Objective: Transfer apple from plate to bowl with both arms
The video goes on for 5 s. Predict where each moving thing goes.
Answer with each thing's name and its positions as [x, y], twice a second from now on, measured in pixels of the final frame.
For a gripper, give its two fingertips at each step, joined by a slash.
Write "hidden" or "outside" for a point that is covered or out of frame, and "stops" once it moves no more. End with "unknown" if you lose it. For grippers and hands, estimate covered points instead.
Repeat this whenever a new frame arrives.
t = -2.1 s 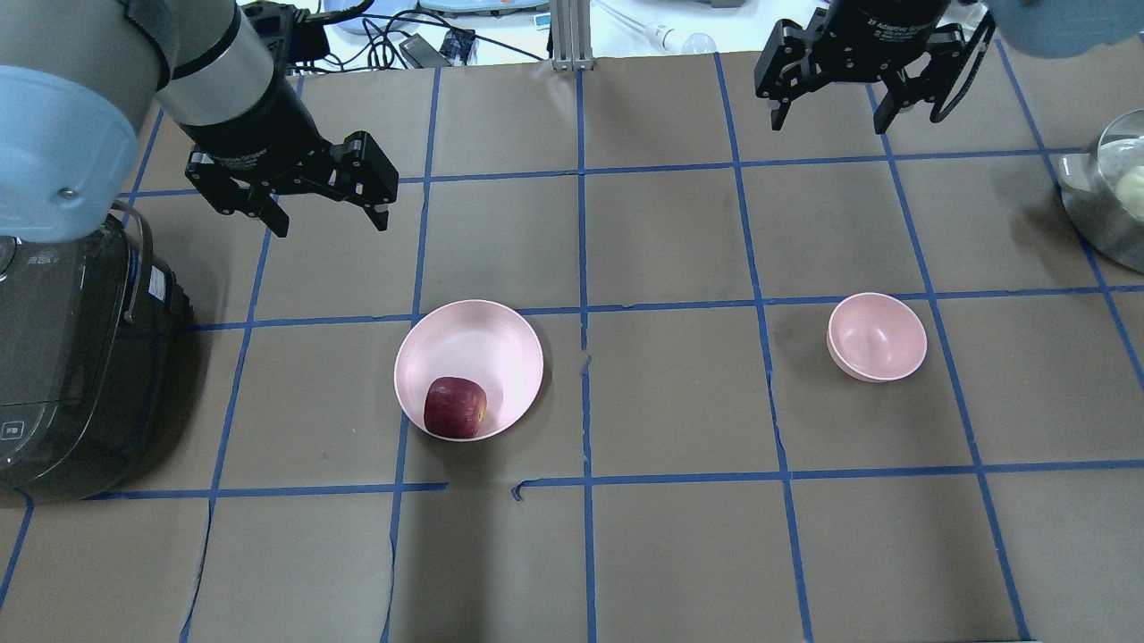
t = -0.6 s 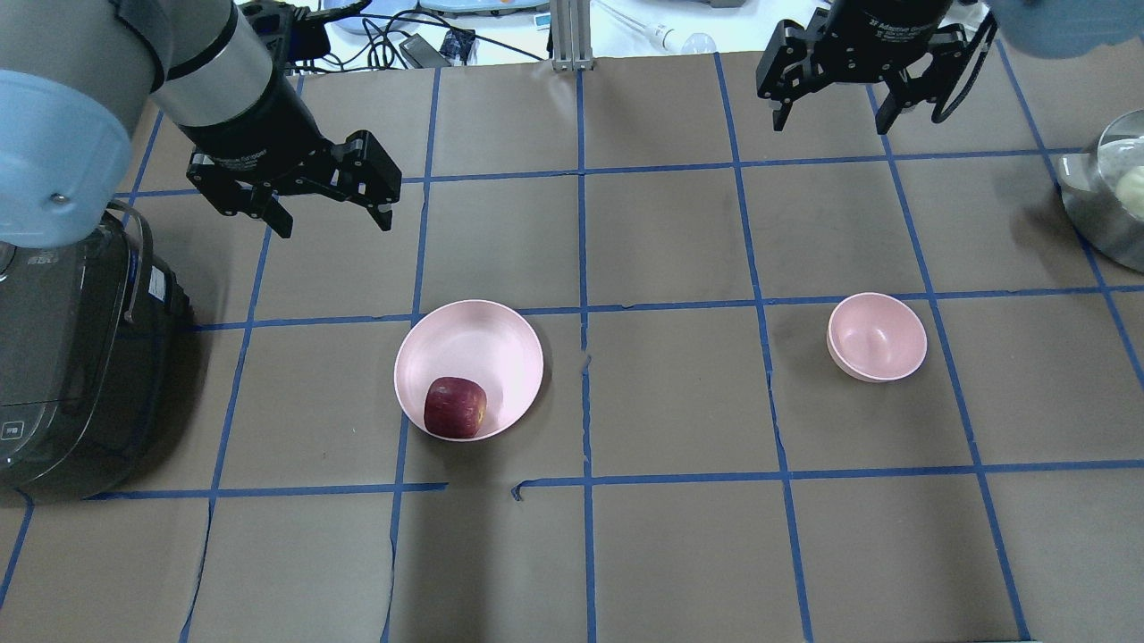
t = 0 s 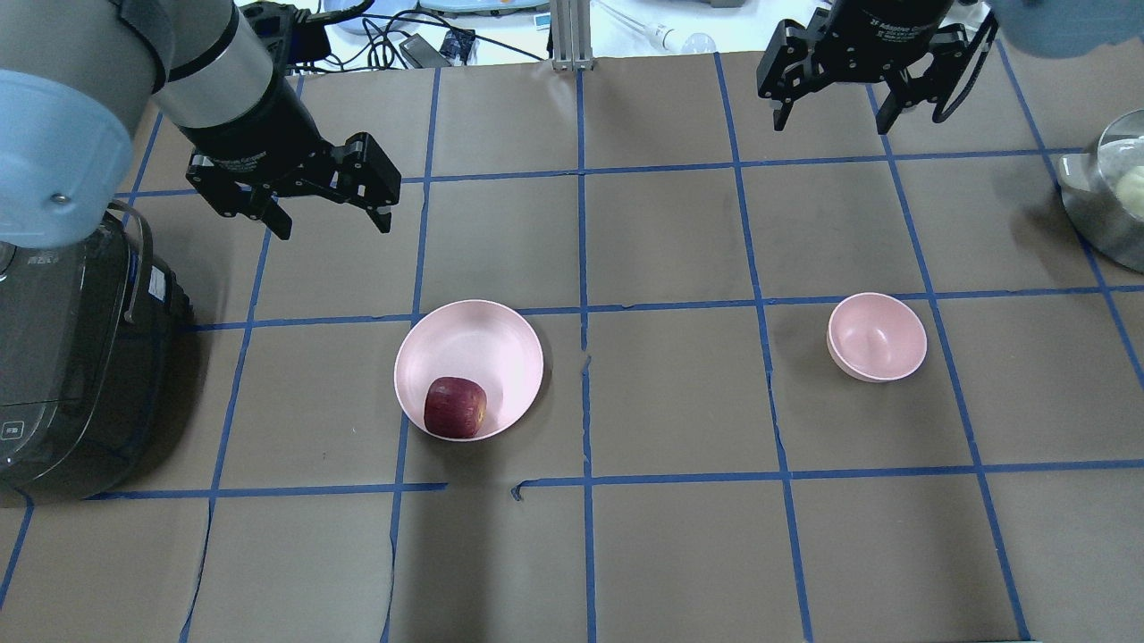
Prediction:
robot's left gripper: [293, 233]/[384, 225] [312, 245]/[402, 241] [354, 254]/[440, 254] [390, 273]/[472, 276] [399, 351]/[473, 357] [410, 370]/[480, 376] [415, 386]/[483, 393] [419, 389]/[485, 396] [430, 387]/[478, 394] [434, 390]/[478, 398] [439, 375]/[484, 383]
robot's right gripper: [783, 122]/[877, 126] [784, 121]/[879, 125] [786, 122]/[881, 127] [787, 123]/[882, 127] [788, 122]/[882, 127] [788, 123]/[883, 127] [796, 123]/[890, 128] [889, 147]/[978, 151] [901, 237]/[974, 234] [885, 296]/[941, 294] [915, 340]/[928, 341]

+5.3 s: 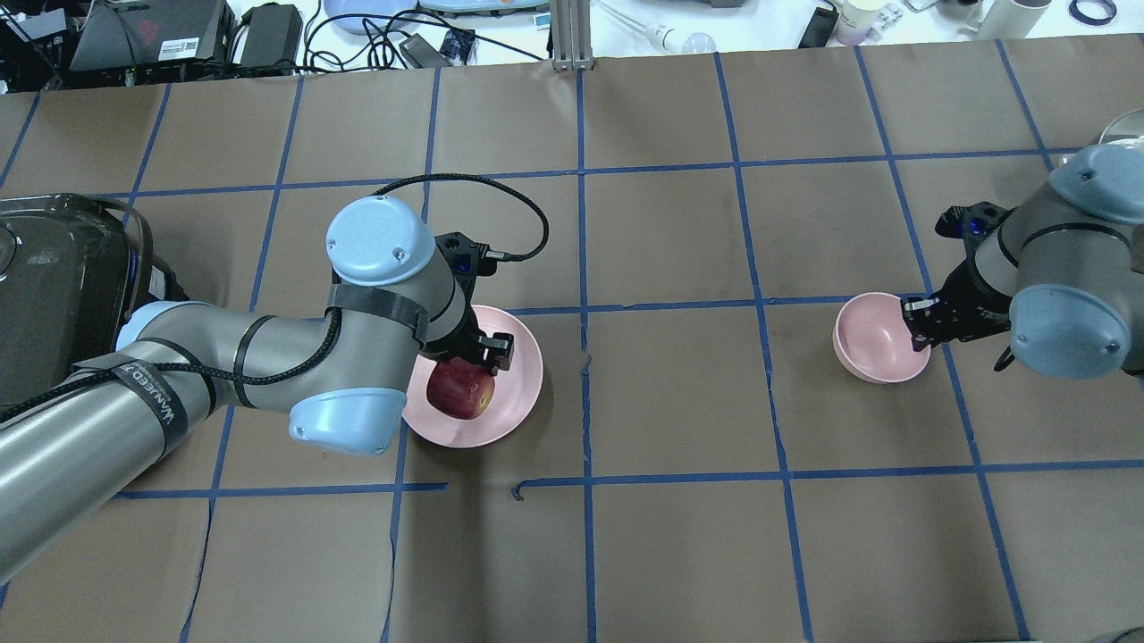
red apple: [459, 388] [462, 345] [469, 323] [480, 313] [490, 303] [498, 300] [541, 290] [607, 292] [655, 303] [656, 323] [654, 336]
small pink bowl: [881, 338] [827, 304] [771, 305] [714, 329] [663, 350] stops
robot's left gripper: [447, 361]/[492, 368] [450, 316]/[498, 321] [456, 300]/[505, 302] [470, 291]/[520, 290] [471, 282]/[522, 280] [478, 279]/[529, 276] [512, 273]/[563, 268] [585, 271]/[635, 260] [631, 290]/[678, 275] [627, 305]/[674, 294] [621, 327]/[669, 317]
robot's right gripper: [919, 342]/[922, 342] [881, 306]/[884, 306] [788, 305]/[791, 305] [715, 341]/[718, 342] [698, 345]/[730, 352] [727, 268]/[795, 284] [859, 175]/[942, 187] [882, 122]/[985, 135] [809, 126]/[909, 137] stops

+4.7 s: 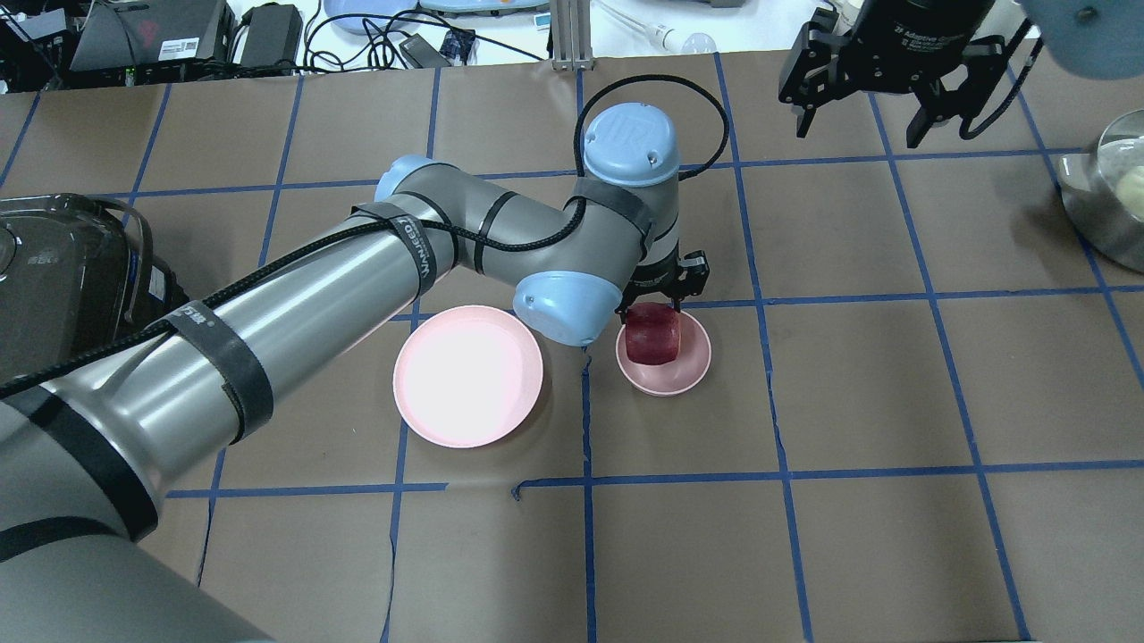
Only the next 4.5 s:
robot's left gripper: [625, 318]/[671, 309] [615, 321]/[675, 309] [565, 267]/[637, 257] [413, 211]/[493, 208] [287, 218]/[379, 215] [272, 223]/[366, 218] [256, 229]/[350, 224] [241, 229]/[336, 229] [234, 226]/[329, 230] [242, 222]/[334, 225]

